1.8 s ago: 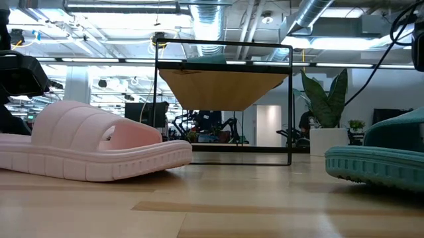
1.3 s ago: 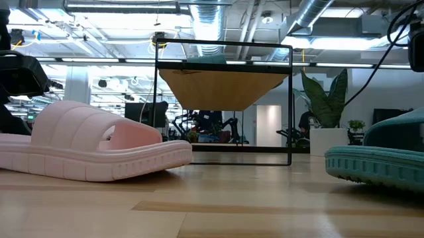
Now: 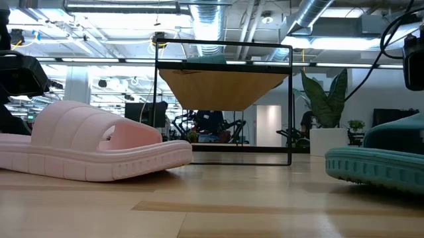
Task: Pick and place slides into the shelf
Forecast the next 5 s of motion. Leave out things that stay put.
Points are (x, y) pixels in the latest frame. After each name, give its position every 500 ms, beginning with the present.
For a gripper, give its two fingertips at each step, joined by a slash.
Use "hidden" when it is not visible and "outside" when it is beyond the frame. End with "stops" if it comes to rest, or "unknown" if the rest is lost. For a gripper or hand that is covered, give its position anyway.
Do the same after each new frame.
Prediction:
green slide sandal: (387, 157) (382, 139) (369, 75) (345, 18) (303, 13) (262, 7) (233, 9) (214, 17) (222, 25) (226, 35) (224, 35)
robot's right gripper: outside outside outside outside outside outside outside outside (209, 3)/(209, 3) (212, 15)/(212, 15) (213, 11)/(213, 11)

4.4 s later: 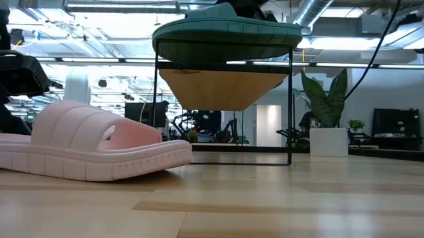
green slide sandal: (226, 35) (228, 34) (209, 39) (211, 41) stops
robot's right gripper: (212, 14)/(212, 14) (213, 11)/(213, 11) (197, 19)/(197, 19) (199, 23)/(203, 28) (205, 18)/(213, 30) outside/(229, 17) outside outside outside outside outside/(338, 13)

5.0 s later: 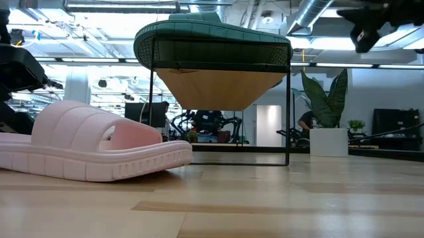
pink slide sandal: (90, 145) (109, 146) stops
robot's left gripper: outside (40, 130)/(40, 130) (47, 129)/(47, 129) (50, 93)/(50, 93) (72, 13)/(72, 13) (82, 50)/(82, 50) (79, 64)/(79, 64) (73, 67)/(73, 61) (92, 37)/(91, 34) (103, 62)/(103, 59) (100, 76)/(100, 73)
robot's right gripper: outside/(338, 13) (342, 31)/(336, 44) (359, 56)/(351, 68) (356, 74)/(351, 84) (358, 85)/(353, 94) (359, 106)/(356, 114) (373, 119)/(368, 126) (379, 112)/(371, 120) stops

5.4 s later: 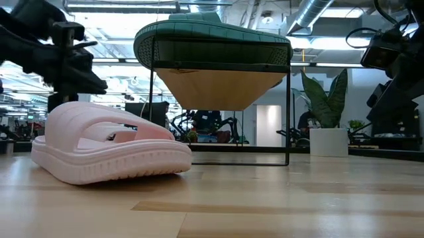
pink slide sandal: (106, 139) (106, 139) (106, 139) (106, 139) (106, 139) (107, 139) (109, 138) (109, 131) (107, 119) (117, 95) (130, 68)
robot's left gripper: (105, 90)/(106, 87) (108, 101)/(108, 97) (109, 111)/(110, 106) (106, 113)/(107, 107) (104, 123)/(106, 118) (105, 120)/(107, 114) (108, 134)/(110, 128) (108, 134)/(108, 133) (117, 105)/(117, 105) (121, 86)/(121, 86) (138, 46)/(138, 46)
robot's right gripper: (376, 109)/(369, 118) (375, 106)/(368, 115) (376, 105)/(368, 114) (387, 104)/(377, 113) (390, 104)/(379, 113) (390, 105)/(379, 114) (391, 105)/(380, 115) (393, 112)/(382, 121) (396, 117)/(385, 124) (400, 123)/(388, 129) (400, 123)/(387, 128)

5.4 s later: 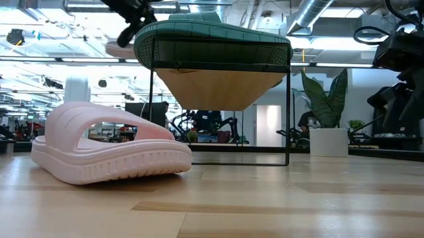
robot's left gripper: (167, 37)/(167, 37) (188, 25)/(188, 25) (213, 35)/(213, 35) (222, 56)/(222, 56) (228, 58)/(228, 58) (232, 72)/(232, 72) (236, 74)/(236, 74) (237, 70)/(237, 70) (233, 67)/(233, 67) (236, 70)/(236, 70) (234, 72)/(238, 68)
robot's right gripper: (401, 123)/(387, 128) (401, 123)/(387, 128) (401, 123)/(386, 128) (407, 123)/(391, 129) (408, 124)/(392, 129) (411, 125)/(394, 129) (412, 125)/(394, 130) (417, 129)/(399, 133) outside/(408, 138) outside/(422, 140) outside/(422, 140)

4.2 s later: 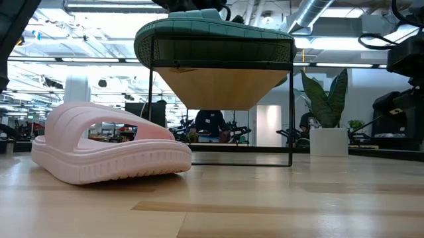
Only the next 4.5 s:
robot's left gripper: (235, 70)/(235, 70) (237, 69)/(238, 68) (231, 75)/(237, 69) (225, 79)/(233, 72) (223, 81)/(233, 72) (214, 76)/(224, 68) (185, 36)/(194, 29) (158, 16)/(167, 10) (150, 37)/(159, 26) (134, 44)/(143, 32)
robot's right gripper: outside/(416, 140) outside/(422, 140) outside/(423, 140) outside/(423, 140) outside/(423, 140) outside/(423, 140) outside/(422, 139) outside/(417, 133) outside/(412, 126) outside/(410, 121)

